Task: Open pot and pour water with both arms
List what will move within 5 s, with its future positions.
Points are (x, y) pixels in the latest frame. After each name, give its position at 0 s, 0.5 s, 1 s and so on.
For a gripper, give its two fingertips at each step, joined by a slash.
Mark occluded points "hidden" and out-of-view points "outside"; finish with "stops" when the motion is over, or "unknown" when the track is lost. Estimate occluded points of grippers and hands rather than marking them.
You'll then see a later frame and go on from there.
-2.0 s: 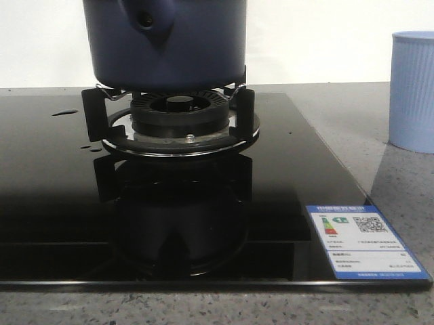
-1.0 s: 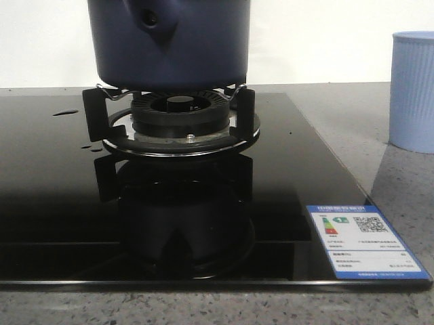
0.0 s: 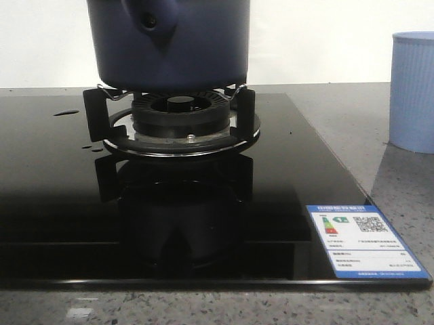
light blue ribbed cup: (416, 92) (416, 92) (416, 92) (416, 92) (416, 92) (417, 92) (417, 90) (401, 70) (351, 3) hidden hidden
right gripper: outside outside outside outside (427, 51)/(431, 49) (405, 74)/(420, 69) (395, 85)/(413, 79) (393, 80)/(410, 76) outside outside outside

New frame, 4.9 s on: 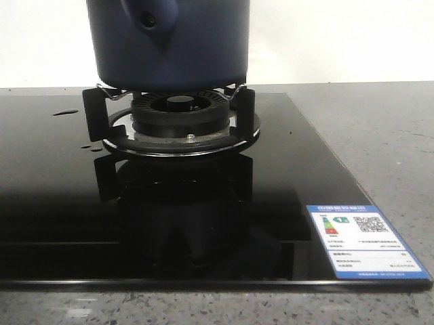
light blue ribbed cup: hidden hidden hidden hidden hidden hidden hidden (433, 12) (430, 30) (431, 30) hidden

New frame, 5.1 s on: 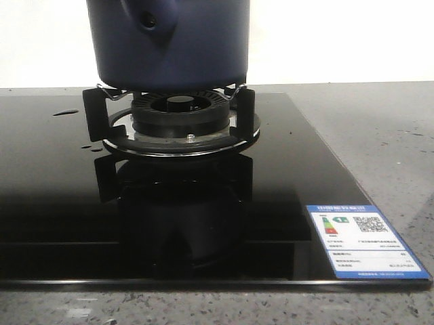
light blue ribbed cup: hidden (413, 89) (418, 98) stops

